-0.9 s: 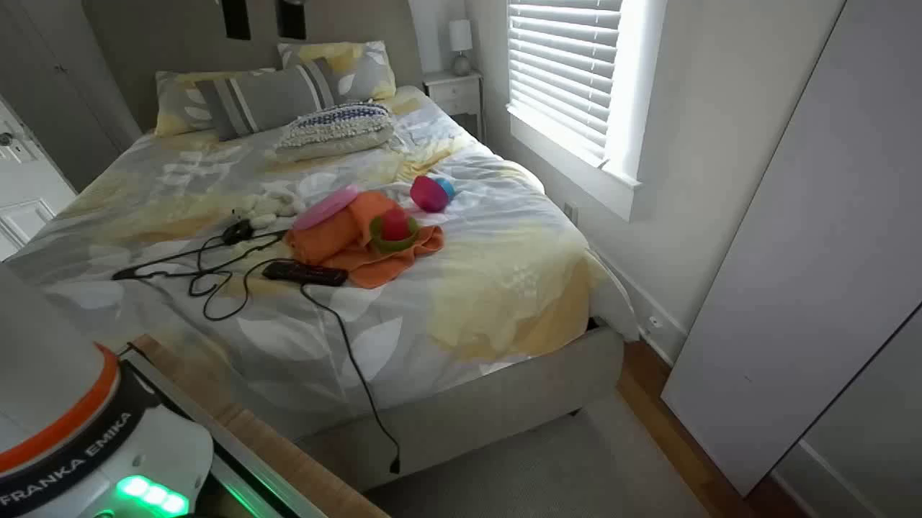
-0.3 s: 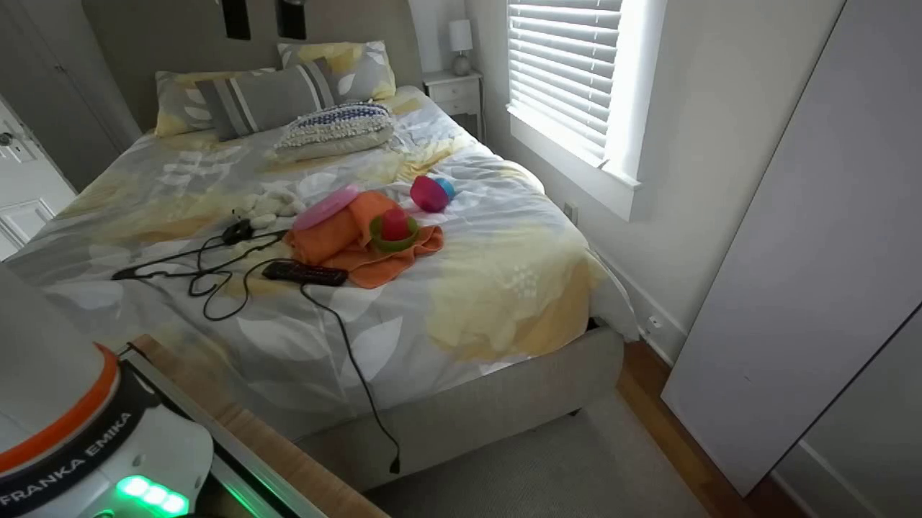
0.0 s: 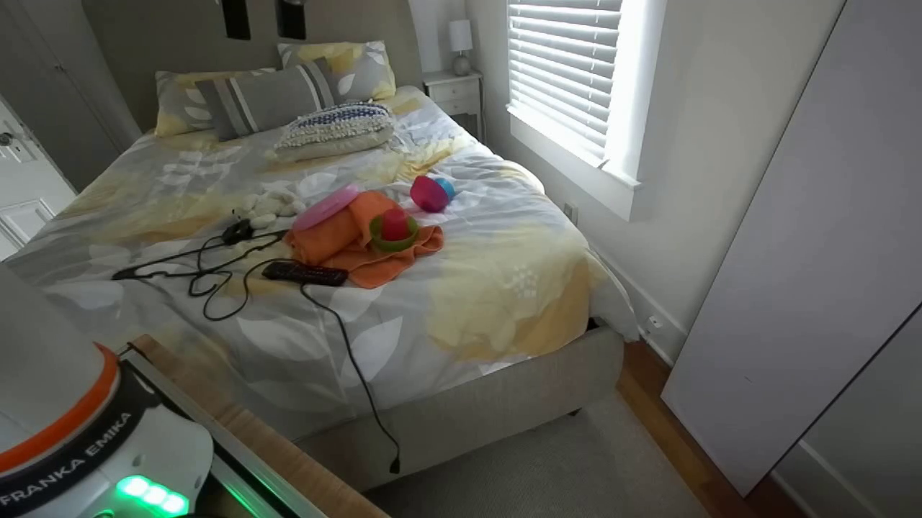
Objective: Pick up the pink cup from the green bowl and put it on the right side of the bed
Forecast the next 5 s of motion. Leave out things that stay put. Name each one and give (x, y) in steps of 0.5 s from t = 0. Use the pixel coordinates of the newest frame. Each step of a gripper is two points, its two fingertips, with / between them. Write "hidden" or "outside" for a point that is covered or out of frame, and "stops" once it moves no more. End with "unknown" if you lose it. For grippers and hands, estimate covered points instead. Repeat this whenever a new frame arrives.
pink cup: (395, 226) (395, 226) (395, 226) (395, 226) (395, 226) (395, 226) (395, 226) (395, 226) (396, 225) (397, 225) (416, 211)
black robot gripper: (239, 39)/(294, 37) (256, 43)/(312, 39) (308, 56)/(360, 56) (315, 105)/(364, 110) (327, 143)/(375, 146) (339, 150)/(385, 153) (350, 186)/(394, 191) (366, 201)/(406, 208) (375, 209)/(410, 215) (383, 216)/(412, 220) (403, 203)/(430, 209)

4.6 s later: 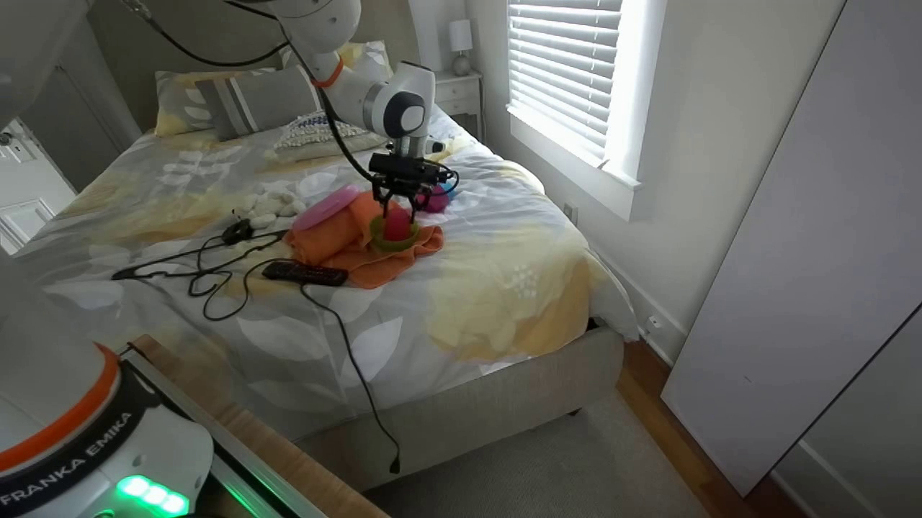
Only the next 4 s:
pink cup: (398, 224) (420, 207) (443, 190) hidden hidden hidden (473, 213) stops
black robot gripper: (385, 217)/(412, 222) (407, 200)/(434, 205) (430, 183)/(456, 189) (444, 183)/(470, 191) (451, 196)/(478, 204) (459, 200)/(489, 210) (467, 193)/(502, 205) (436, 162)/(474, 170) (362, 128)/(404, 133)

